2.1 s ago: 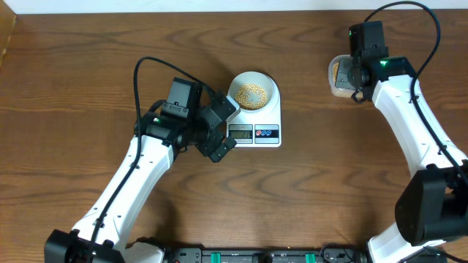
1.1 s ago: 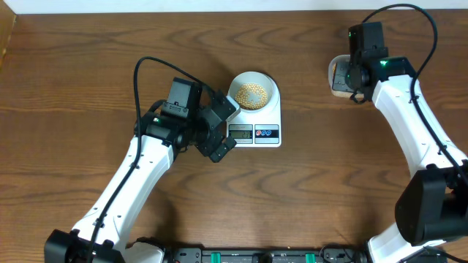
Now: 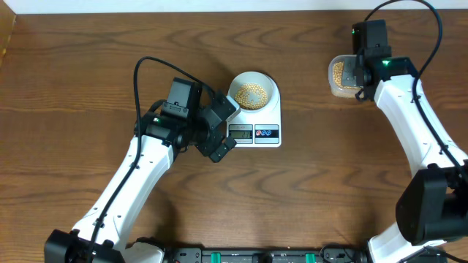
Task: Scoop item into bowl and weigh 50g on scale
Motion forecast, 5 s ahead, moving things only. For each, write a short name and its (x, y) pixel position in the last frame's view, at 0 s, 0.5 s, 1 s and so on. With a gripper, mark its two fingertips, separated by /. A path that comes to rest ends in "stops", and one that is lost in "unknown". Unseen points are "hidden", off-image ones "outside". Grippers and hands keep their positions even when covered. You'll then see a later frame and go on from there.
robot's right gripper: (364, 72)/(364, 72) (366, 71)/(366, 71) (364, 75)/(364, 75) (359, 75)/(359, 75) (356, 78)/(356, 78) (360, 78)/(360, 78) (356, 80)/(356, 80) (351, 82)/(351, 82) (355, 83)/(355, 83) stops

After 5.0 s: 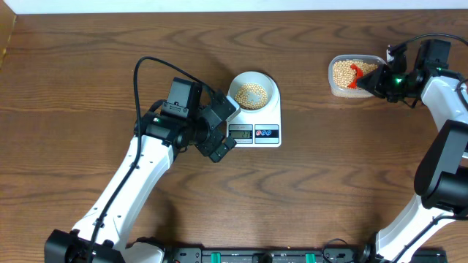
red scoop: (356, 76) (360, 75) (362, 74) (363, 71) (359, 67) (343, 62) (312, 58) (289, 62) (272, 70) (266, 77) (259, 85)
robot's right gripper: (358, 81)/(358, 81) (368, 80)/(368, 80) (370, 79)/(370, 79) (370, 78)/(370, 78) (373, 72)/(373, 72) (355, 67)/(355, 67) (319, 64)/(319, 64) (297, 68)/(297, 68) (284, 76)/(284, 76) (277, 80)/(277, 80) (269, 89)/(269, 89)

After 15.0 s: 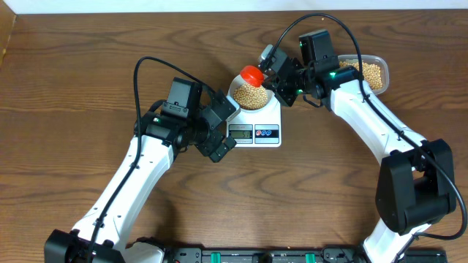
red scoop: (253, 77) (255, 78) (257, 79) (257, 82) (257, 84) (257, 88) (254, 91) (252, 90) (257, 83) (258, 84) (255, 89)
robot's right gripper: (264, 84)/(264, 84) (264, 84)/(264, 84) (268, 84)/(268, 84) (263, 88)/(263, 88) (265, 90)/(265, 90) (266, 94)/(266, 94) (262, 98)/(262, 98) (259, 99)/(259, 99) (266, 89)/(266, 89) (265, 93)/(265, 93) (262, 97)/(262, 97)

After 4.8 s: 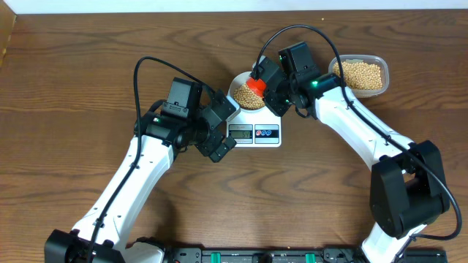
red scoop: (257, 87) (252, 92) (250, 94) (254, 93) (252, 92) (251, 91) (251, 87) (251, 82) stops
robot's right gripper: (265, 95)/(265, 95) (258, 100)/(258, 100) (257, 103)/(257, 103) (262, 99)/(262, 99) (261, 97)/(261, 97) (261, 97)/(261, 97) (260, 91)/(260, 91) (261, 88)/(261, 88) stops

